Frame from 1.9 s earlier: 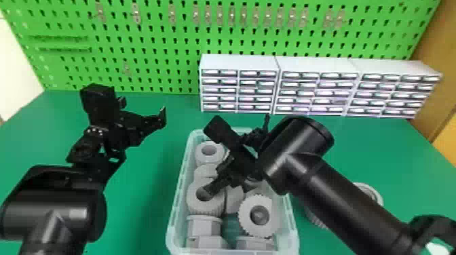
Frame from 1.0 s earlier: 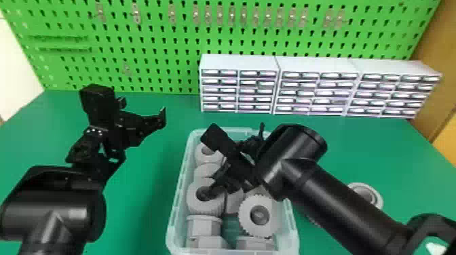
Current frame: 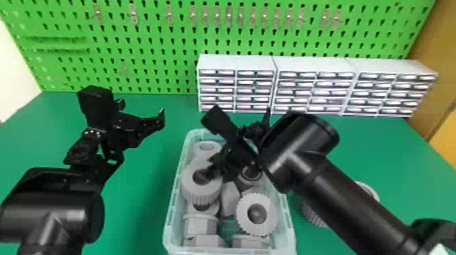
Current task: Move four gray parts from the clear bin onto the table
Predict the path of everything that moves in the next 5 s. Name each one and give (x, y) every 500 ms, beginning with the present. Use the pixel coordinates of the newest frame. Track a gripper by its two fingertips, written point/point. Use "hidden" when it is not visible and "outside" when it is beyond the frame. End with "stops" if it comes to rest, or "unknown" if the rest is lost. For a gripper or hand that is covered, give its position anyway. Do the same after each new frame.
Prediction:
gray gear: (202, 182) (206, 146) (241, 128) (283, 141) (317, 169) (341, 200) (346, 229) (347, 243) (351, 244) (355, 245) (357, 246)
robot's right gripper: (200, 170)/(204, 162) (206, 135)/(212, 129) (238, 118)/(245, 111) (303, 120)/(311, 115) (336, 159)/(346, 156) (352, 191)/(362, 188) (349, 226)/(358, 223) (353, 242)/(362, 239) (362, 239)/(372, 235) (361, 236)/(377, 231) (360, 236)/(382, 228)

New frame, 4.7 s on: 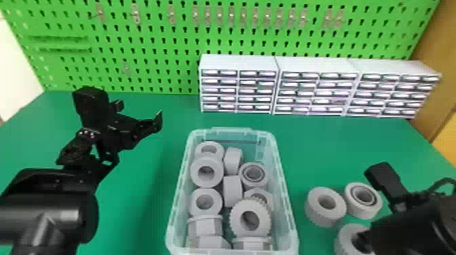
robot's right gripper: (360, 236)/(381, 229) (360, 236)/(382, 228) (356, 215)/(378, 207) (351, 188)/(373, 179) (340, 166)/(361, 155) (320, 140)/(340, 129) (276, 139)/(294, 126) (245, 162)/(260, 147) (236, 171)/(249, 157) (227, 171)/(240, 156) (217, 170)/(230, 155)

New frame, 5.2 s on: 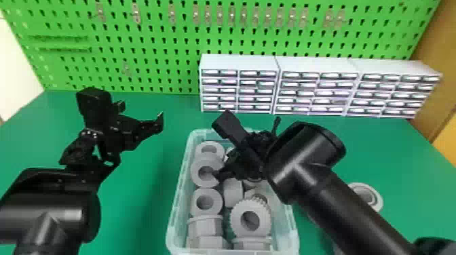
smooth gray ring: (207, 172) (207, 172) (207, 172) (207, 172) (208, 171) (213, 169) (216, 159) (237, 135) (289, 133) (345, 166) (391, 203)
robot's right gripper: (213, 172)/(226, 156) (210, 170)/(222, 154) (206, 172)/(218, 156) (207, 169)/(220, 153) (210, 168)/(223, 152) (215, 160)/(219, 154) (217, 151)/(222, 145) (240, 122)/(246, 117) (295, 123)/(303, 119) (353, 160)/(363, 158) (405, 201)/(417, 202)

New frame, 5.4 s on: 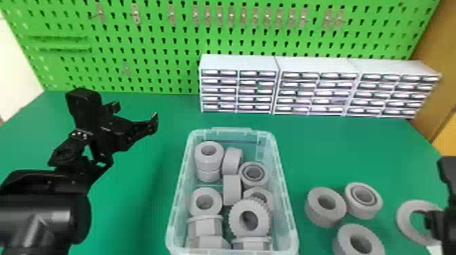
smooth gray ring: (421, 222) (418, 228) (412, 230) (395, 221) (387, 219) (386, 224) (387, 228) stops
gray bearing: (363, 200) (363, 200) (362, 200) (359, 198) (353, 194) stops
robot's left gripper: (124, 104)/(159, 115) (125, 105)/(160, 115) (126, 105)/(161, 115) (126, 105)/(161, 115) (126, 105)/(160, 116) (125, 106)/(160, 116) (125, 106)/(160, 116) (124, 106)/(159, 116) (123, 106)/(158, 117) (121, 104)/(156, 114) (117, 96)/(154, 105)
robot's right gripper: (435, 221)/(447, 223) (429, 232)/(441, 234) (425, 230)/(437, 231) (405, 219)/(415, 220) (396, 217)/(406, 217) (390, 218)/(411, 219) (387, 216)/(417, 217) (387, 191)/(418, 192) (408, 153)/(440, 156) (417, 139)/(445, 144) (372, 112)/(398, 113)

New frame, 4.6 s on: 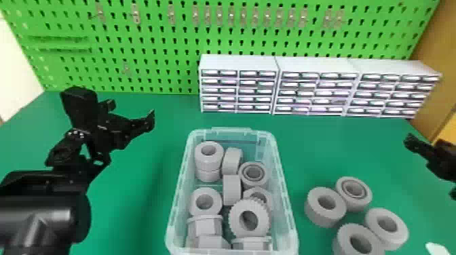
robot's right gripper: (411, 135)/(437, 139) (365, 108)/(392, 108) (348, 104)/(375, 101) (365, 106)/(393, 104) (370, 107)/(399, 105) (367, 108)/(396, 105) (365, 107)/(394, 104) (366, 106)/(395, 103) stops

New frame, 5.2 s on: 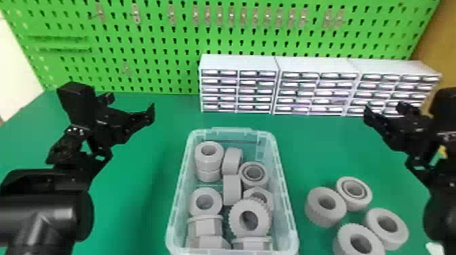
robot's right gripper: (368, 104)/(398, 101) (368, 105)/(398, 102) (368, 105)/(398, 102) (368, 105)/(398, 101) (368, 105)/(397, 102) (367, 104)/(396, 100) (368, 104)/(398, 100) (374, 102)/(404, 98) (372, 104)/(401, 100) (376, 99)/(407, 96) (374, 99)/(404, 95)

